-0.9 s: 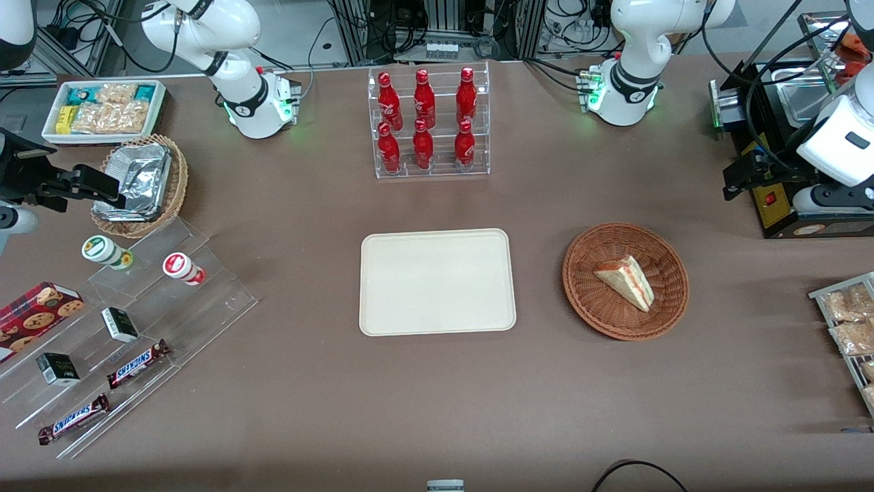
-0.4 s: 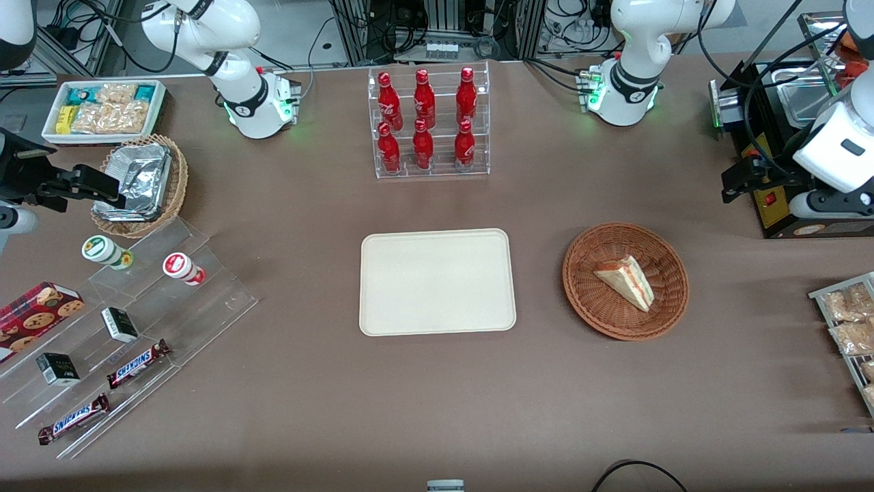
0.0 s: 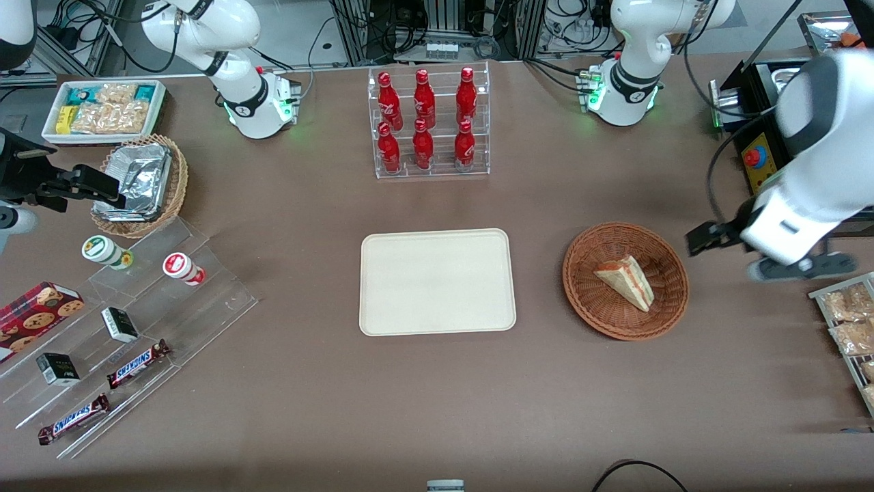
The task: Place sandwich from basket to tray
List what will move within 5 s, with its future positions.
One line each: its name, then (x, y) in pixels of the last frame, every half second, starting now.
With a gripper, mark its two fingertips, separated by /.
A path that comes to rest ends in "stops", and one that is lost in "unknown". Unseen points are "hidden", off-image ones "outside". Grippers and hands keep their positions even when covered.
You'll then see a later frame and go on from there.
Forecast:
triangular sandwich: (627, 282) (627, 282) (626, 281) (626, 280) (625, 278) (569, 275) (470, 271) (448, 272) (434, 273) stops
right gripper: (688, 235)/(691, 254) (655, 254)/(650, 268) (633, 265)/(623, 275) (631, 261)/(620, 271) (629, 257)/(617, 267) (575, 261)/(560, 267) (480, 270)/(461, 272) (458, 271)/(438, 273) (451, 269)/(433, 272) (500, 251)/(487, 260) (549, 232)/(541, 249)

